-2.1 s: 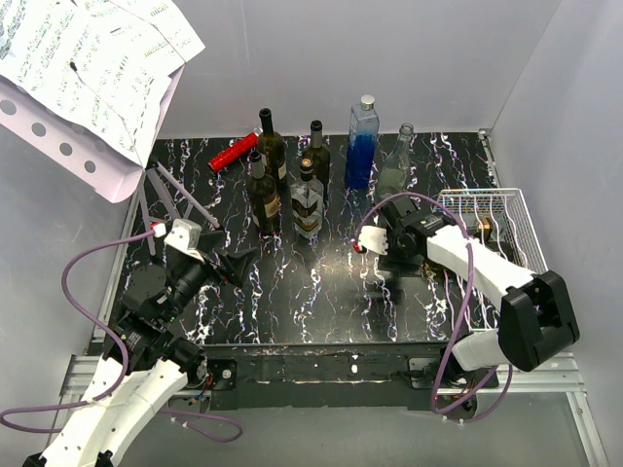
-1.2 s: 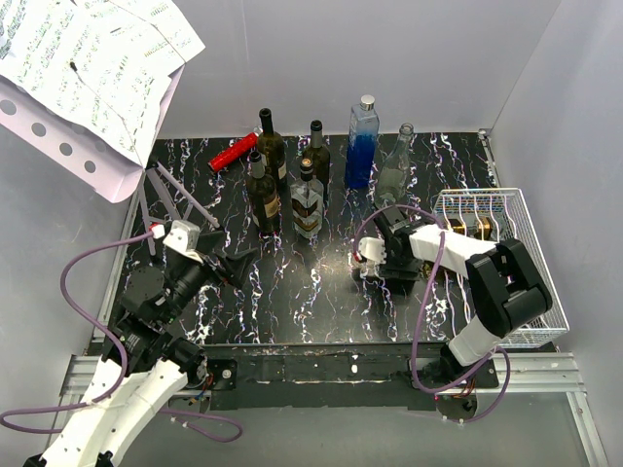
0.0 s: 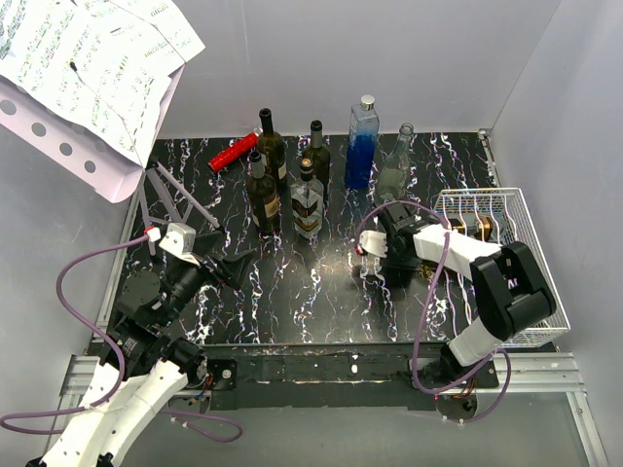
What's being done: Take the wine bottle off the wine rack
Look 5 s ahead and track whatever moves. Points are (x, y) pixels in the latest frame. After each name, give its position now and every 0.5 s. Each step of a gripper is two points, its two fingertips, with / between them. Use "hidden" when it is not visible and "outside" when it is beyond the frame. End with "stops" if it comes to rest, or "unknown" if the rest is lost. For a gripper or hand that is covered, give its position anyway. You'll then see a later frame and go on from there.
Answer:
dark wine bottle: (455, 270) (443, 271) (429, 274) (416, 277) (403, 272) (382, 255) (365, 215) (357, 197) (355, 192) stops
robot's right gripper: (413, 264)/(414, 252) (398, 263)/(399, 252) (388, 274)/(389, 264) (378, 280)/(378, 270) (365, 271)/(365, 261) (351, 249)/(354, 239) (347, 192)/(355, 184) (346, 170)/(355, 165) (349, 158)/(359, 155) (353, 155)/(362, 153) (344, 159)/(366, 153)

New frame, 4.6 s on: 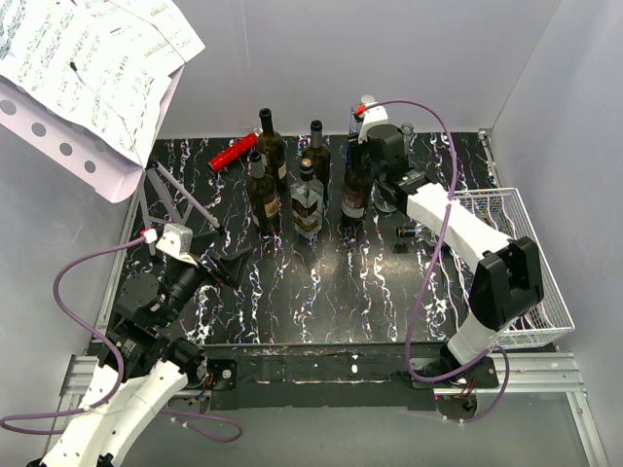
clear bottle with gold label: (452, 230) (452, 230) (452, 230) (452, 230) (452, 230) (452, 230) (452, 230) (450, 230) (440, 231) (427, 232) (415, 234)
robot's right gripper: (352, 156)/(362, 154) (342, 158)/(367, 152) (350, 154)/(377, 137) (391, 223)/(401, 196) (416, 243)/(419, 223) (419, 242)/(422, 222) (420, 237)/(422, 221) (418, 232)/(419, 221) (406, 235)/(406, 225) (393, 238)/(393, 229) (379, 244)/(378, 234)

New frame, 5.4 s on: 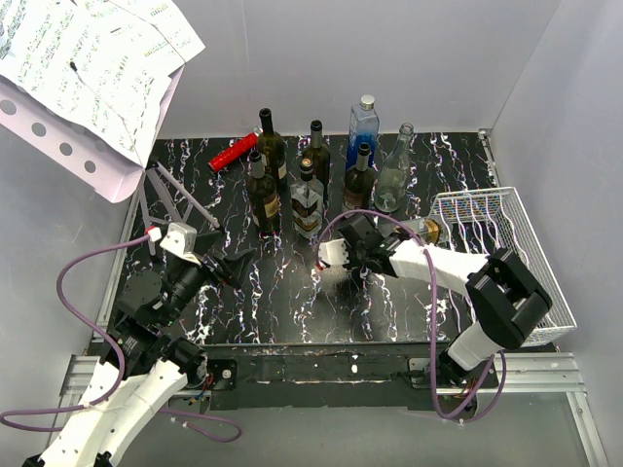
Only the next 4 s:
clear bottle with gold label: (405, 235) (391, 241) (378, 247) (370, 227) (362, 222) (351, 232) stops
robot's right gripper: (369, 246)/(368, 237) (355, 252)/(353, 242) (340, 251)/(340, 240) (334, 216)/(342, 207) (354, 199)/(364, 195) (344, 204)/(354, 201) (333, 191)/(359, 182) (358, 189)/(391, 182) (379, 233)/(410, 229)

